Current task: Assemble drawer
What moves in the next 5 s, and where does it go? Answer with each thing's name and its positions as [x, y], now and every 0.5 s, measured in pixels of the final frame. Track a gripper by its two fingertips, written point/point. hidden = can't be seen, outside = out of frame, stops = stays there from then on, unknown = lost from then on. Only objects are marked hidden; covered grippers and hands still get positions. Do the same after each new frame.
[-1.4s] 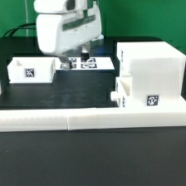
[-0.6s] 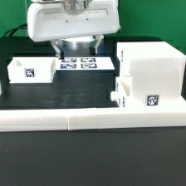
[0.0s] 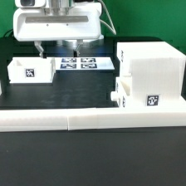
white drawer with knob: [31, 70] [31, 70] [31, 70] [31, 70] [33, 70] [40, 69] [50, 67] [57, 67] [63, 68] [69, 69] [78, 71]
gripper: [46, 58]/[73, 57] [43, 59]/[69, 58] [38, 69]/[63, 67] [41, 71]/[65, 70] [52, 71]/[54, 70] [54, 70]/[56, 70] [70, 67]/[72, 66] [74, 66]/[76, 66] [73, 67]/[74, 66] [72, 63]/[73, 62] [70, 66]/[71, 65]

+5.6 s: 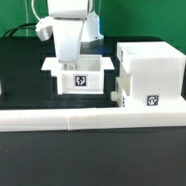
white drawer with knob: [80, 74] [86, 76] [91, 76] [96, 76] [100, 76] [102, 77] [103, 77] stops
gripper: [71, 69]/[71, 68] [78, 71]/[78, 71] [79, 72]/[79, 72] [83, 72]/[83, 71] [85, 73]/[85, 73] [87, 74]/[87, 73] [92, 74]/[92, 73] [92, 74]/[92, 73] [89, 74]/[89, 73] [91, 74]/[91, 74] [90, 75]/[90, 74]

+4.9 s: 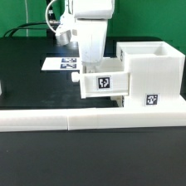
white drawer with knob: [104, 78] [104, 78] [105, 78] [106, 78] [107, 78] [108, 78] [109, 77] stops
gripper: [90, 75]/[90, 74] [89, 74]/[89, 74] [90, 74]/[90, 74] [91, 76]/[91, 75] [92, 76]/[92, 75] [94, 76]/[93, 75] [92, 76]/[92, 75] [94, 76]/[94, 75] [94, 76]/[94, 75] [96, 75]/[96, 75] [96, 75]/[96, 75]

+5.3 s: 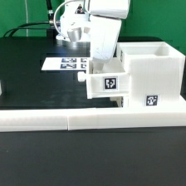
white drawer with knob: [109, 78] [109, 78] [108, 78] [108, 78] [108, 78] [108, 78] [108, 78] [113, 78] [119, 77] [119, 77] [117, 77]
gripper: [97, 76]/[96, 73] [94, 70]/[93, 62] [72, 50]/[72, 44] [63, 58]/[63, 51] [56, 75]/[53, 66] [64, 89]/[62, 76] [65, 90]/[62, 77] [82, 90]/[78, 77] [90, 89]/[87, 76] [89, 89]/[86, 76] [75, 89]/[72, 76]

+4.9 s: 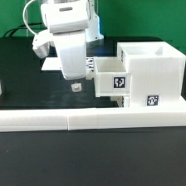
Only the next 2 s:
white drawer with knob: [117, 77] [117, 77] [134, 77] [147, 76] [144, 76]
gripper: [77, 89]/[74, 76] [78, 86]/[77, 73] [96, 85]/[95, 72] [111, 87]/[111, 74] [85, 86]/[88, 75]

